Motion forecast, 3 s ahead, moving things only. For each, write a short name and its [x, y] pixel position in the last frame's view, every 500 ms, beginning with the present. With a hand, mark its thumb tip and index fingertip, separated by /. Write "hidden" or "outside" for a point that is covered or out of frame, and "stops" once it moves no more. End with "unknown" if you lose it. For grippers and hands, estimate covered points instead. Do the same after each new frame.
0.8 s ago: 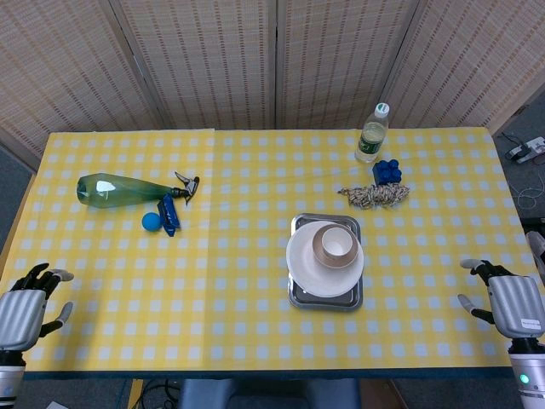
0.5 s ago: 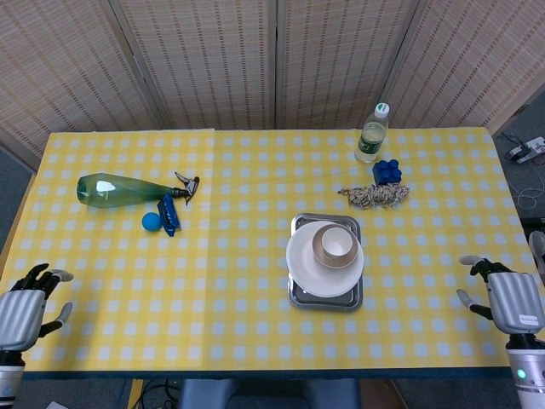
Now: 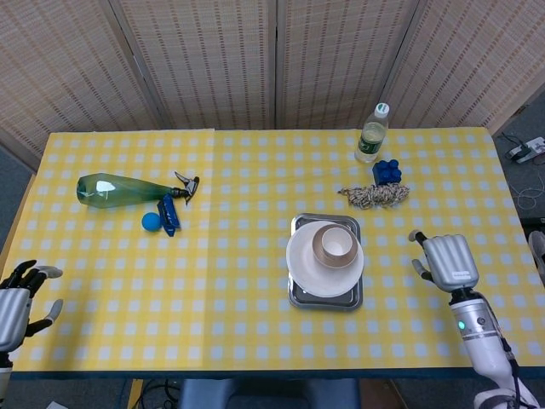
small white cup: [336, 243] [336, 243] [337, 243] [319, 244] [282, 250] [260, 258] [256, 258]
left hand: [60, 301]/[61, 273] [54, 300]/[54, 272] [50, 299]/[49, 271] [47, 299]/[46, 269] [37, 297]/[35, 267] [27, 295]/[24, 266] [28, 296]/[25, 268]
right hand: [414, 261]/[410, 238] [367, 260]/[360, 240] [344, 259]/[336, 244] [324, 259]/[317, 248] [288, 264]/[279, 253] [267, 270]/[251, 251] [265, 271]/[240, 239]

